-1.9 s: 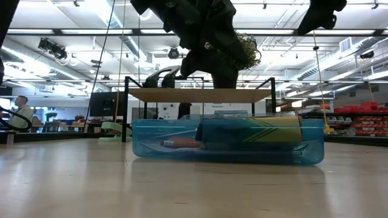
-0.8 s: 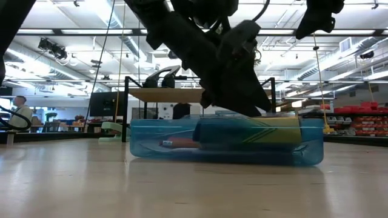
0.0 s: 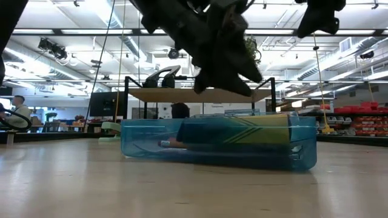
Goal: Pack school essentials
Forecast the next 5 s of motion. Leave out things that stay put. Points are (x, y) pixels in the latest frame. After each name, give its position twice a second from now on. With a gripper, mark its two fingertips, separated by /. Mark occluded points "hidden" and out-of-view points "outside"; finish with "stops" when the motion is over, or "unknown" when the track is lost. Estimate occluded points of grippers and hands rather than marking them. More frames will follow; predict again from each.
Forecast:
translucent blue pencil case: (219, 142) (219, 142) (219, 142) (219, 142) (219, 142) (219, 142) (219, 142) (219, 142) (219, 142) (216, 142) (194, 144)
yellow and green crayon box: (234, 131) (234, 131) (234, 131) (234, 131) (234, 131) (234, 131) (234, 131) (234, 131) (234, 131) (232, 131) (210, 133)
robot's left gripper: (253, 94)/(263, 81) (225, 38)/(234, 18) (183, 19)/outside outside (162, 1)/outside (146, 19)/outside (169, 19)/outside (166, 22)/(175, 1) (124, 52)/(131, 36) (110, 98)/(109, 88) (127, 133)/(127, 129)
robot's right gripper: (298, 34)/(299, 37) (305, 48)/(306, 58) (294, 77)/(295, 88) (267, 92)/(271, 101) (258, 100)/(263, 108) (259, 91)/(264, 102) (260, 48)/(262, 65) (285, 102)/(291, 109) (287, 120)/(295, 125) (285, 123)/(293, 128) (263, 114)/(272, 123)

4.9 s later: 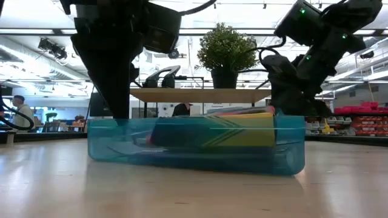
translucent blue pencil case: (197, 144) (179, 145) (179, 145) (180, 145) (165, 145) (192, 126) (235, 109) (247, 106) (248, 106) (248, 106) (247, 109)
yellow and green crayon box: (213, 133) (199, 134) (199, 134) (199, 134) (184, 134) (191, 134) (222, 132) (233, 132) stops
robot's left gripper: (124, 127)/(124, 122) (143, 133)/(146, 129) (82, 87)/(60, 62) (66, 137)/(43, 131) (92, 135)/(83, 132) (119, 132)/(116, 130) (170, 127)/(170, 125) (207, 112)/(209, 110) (152, 80)/(152, 79) outside (228, 46)/(228, 46)
robot's right gripper: (266, 121)/(275, 128) (256, 98)/(264, 108) (281, 124)/(290, 129) (267, 120)/(276, 126) (256, 131)/(264, 138) (241, 87)/(247, 101) (250, 80)/(255, 95) (257, 93)/(263, 106) (249, 84)/(255, 98) (250, 72)/(253, 87) (246, 70)/(250, 84)

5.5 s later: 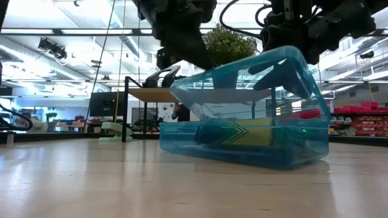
translucent blue pencil case: (246, 114) (246, 124) (246, 134) (246, 134) (246, 134) (246, 134) (243, 135) (235, 135) (229, 134) (225, 134) (223, 133)
yellow and green crayon box: (235, 133) (235, 133) (235, 134) (235, 134) (235, 134) (235, 134) (233, 134) (242, 135) (249, 135) stops
robot's left gripper: (211, 67)/(212, 66) (206, 122)/(208, 121) (216, 83)/(217, 81) (217, 90)/(218, 89) (213, 94)/(213, 93) (200, 108)/(200, 108) (202, 110)/(203, 110) (181, 121)/(181, 120) (173, 121)/(174, 120) (177, 119)/(178, 118) (194, 93)/(195, 92)
robot's right gripper: (249, 74)/(253, 88) (248, 49)/(250, 68) (259, 41)/(260, 62) (292, 52)/(293, 70) (277, 43)/(274, 54) (265, 83)/(265, 83) (263, 102)/(263, 102) (273, 120)/(273, 120) (244, 123)/(244, 123) (263, 91)/(263, 91) (291, 52)/(290, 53)

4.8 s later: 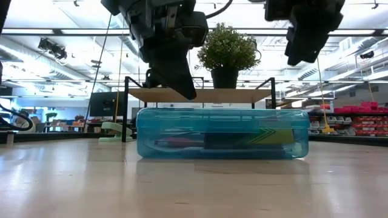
translucent blue pencil case: (223, 133) (223, 133) (223, 133) (219, 133) (201, 133) (183, 132) (167, 132) (153, 132) (153, 132) (159, 132) (159, 132)
yellow and green crayon box: (249, 135) (249, 135) (249, 135) (245, 135) (225, 135) (205, 134) (187, 134) (172, 133) (171, 133) (176, 133) (176, 133)
robot's left gripper: (191, 98)/(191, 98) (199, 85)/(199, 85) (224, 66)/(224, 65) (238, 101)/(238, 100) (212, 126)/(212, 126) (189, 130)/(189, 130) (174, 129)/(173, 129) (173, 97)/(173, 97) (134, 117)/(134, 117) (141, 122)/(141, 122) (140, 119)/(140, 119)
robot's right gripper: (289, 67)/(289, 67) (291, 24)/(291, 26) outside outside outside outside outside stops

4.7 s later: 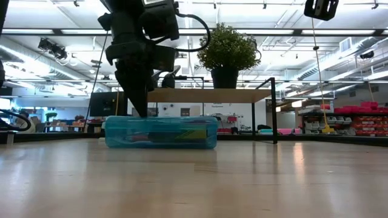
translucent blue pencil case: (161, 133) (158, 132) (155, 132) stops
yellow and green crayon box: (178, 133) (174, 133) (171, 133) stops
robot's left gripper: (139, 123)/(139, 123) (142, 104)/(142, 104) (143, 49)/(143, 49) (118, 58)/(118, 58) (112, 72)/(112, 72) (111, 64)/(111, 64) (104, 58)/(103, 57) stops
robot's right gripper: outside outside outside (302, 39)/(302, 39) (314, 65)/(314, 65) (302, 55)/(302, 55) (311, 52)/(310, 53) stops

